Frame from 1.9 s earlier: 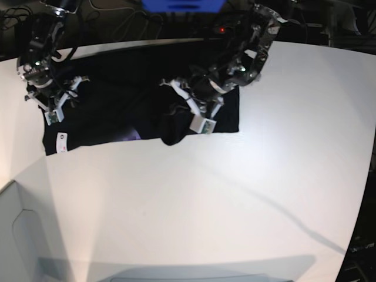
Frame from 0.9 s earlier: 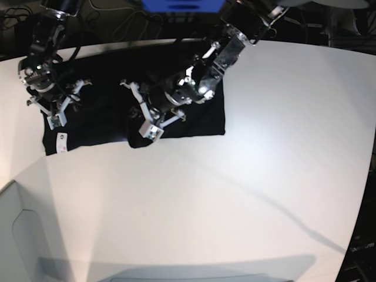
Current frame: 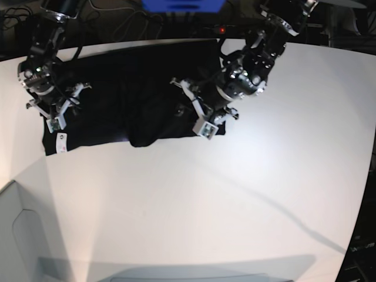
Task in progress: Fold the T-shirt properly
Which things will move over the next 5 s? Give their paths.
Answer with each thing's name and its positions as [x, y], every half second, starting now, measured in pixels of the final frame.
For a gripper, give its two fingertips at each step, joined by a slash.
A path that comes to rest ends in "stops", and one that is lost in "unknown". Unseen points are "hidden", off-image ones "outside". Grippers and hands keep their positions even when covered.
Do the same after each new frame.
robot's left gripper: [189, 121]/[176, 113] [163, 96]/[154, 86] [123, 96]/[115, 84] [233, 119]/[221, 116] [233, 113]/[221, 111] [234, 114]/[222, 112] [234, 114]/[223, 112] [249, 124]/[237, 123] [248, 124]/[236, 122] [249, 120]/[237, 119] [246, 117]/[234, 117]
robot's right gripper: [79, 112]/[65, 116] [79, 111]/[66, 115] [77, 113]/[63, 118] [59, 129]/[42, 133] [49, 113]/[34, 115] [52, 115]/[39, 115] [53, 113]/[51, 114] [46, 124]/[45, 124] [57, 121]/[38, 123] [57, 122]/[39, 121] [59, 120]/[47, 120]

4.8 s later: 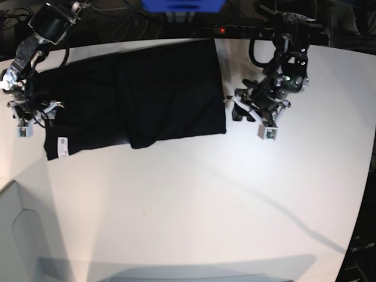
black T-shirt with sun print: [136, 96] [136, 97] [136, 98] [157, 99] [173, 100] [182, 99] [187, 97] [190, 96] stops
robot's left gripper: [248, 120]/[236, 119] [243, 115]/[232, 114] [235, 124]/[224, 124] [234, 126]/[223, 126] [235, 126]/[224, 126] [241, 126]/[229, 126] [298, 124]/[288, 127] [322, 117]/[312, 122] stops
robot's right gripper: [57, 120]/[39, 120] [61, 119]/[59, 120] [60, 130]/[57, 130] [115, 129]/[113, 130] [206, 113]/[204, 115] [211, 111]/[209, 113] [228, 106]/[216, 122] [195, 116]/[181, 131] [191, 118]/[185, 125] [213, 88]/[212, 90] [224, 48]/[220, 63]

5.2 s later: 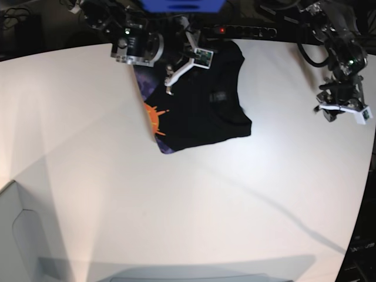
black T-shirt with sun print: [191, 96] [191, 96] [190, 96] [187, 95] [183, 95] [181, 95] [181, 96] [181, 97] [179, 104] [164, 116] [138, 122]
robot's left gripper: [337, 114]/[328, 120] [347, 109]/[339, 116] [313, 107]/[302, 116] [242, 88]/[228, 96] [219, 92]/[217, 93] [215, 92]/[212, 93] [216, 92]/[213, 93] [217, 99]/[214, 100] [218, 108]/[215, 109] [198, 144]/[194, 142] [141, 156]/[139, 153]
robot's right gripper: [215, 49]/[212, 64] [212, 64]/[207, 78] [206, 90]/[199, 105] [176, 120]/[166, 133] [170, 138]/[159, 148] [167, 145]/[166, 145] [145, 159]/[144, 159] [144, 114]/[143, 115] [126, 110]/[125, 111] [78, 138]/[77, 139] [54, 123]/[53, 123]

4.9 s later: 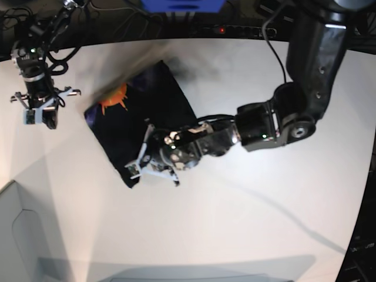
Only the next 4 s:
black T-shirt with sun print: [142, 122] [127, 123] [130, 122] [131, 123] [136, 124] stops
robot's left gripper: [153, 155]/[151, 152] [126, 159]/[126, 153] [125, 196]/[119, 169] [270, 190]/[244, 179] [318, 131]/[293, 130] [300, 110]/[283, 110] [304, 37]/[304, 37] outside [254, 6]/[254, 6]
robot's right gripper: [56, 128]/[55, 128] [46, 113]/[45, 113] [47, 113]/[46, 113] [60, 111]/[59, 111] [80, 105]/[79, 105] [75, 101]/[74, 101] [54, 25]/[53, 25] outside [119, 6]/[118, 6]

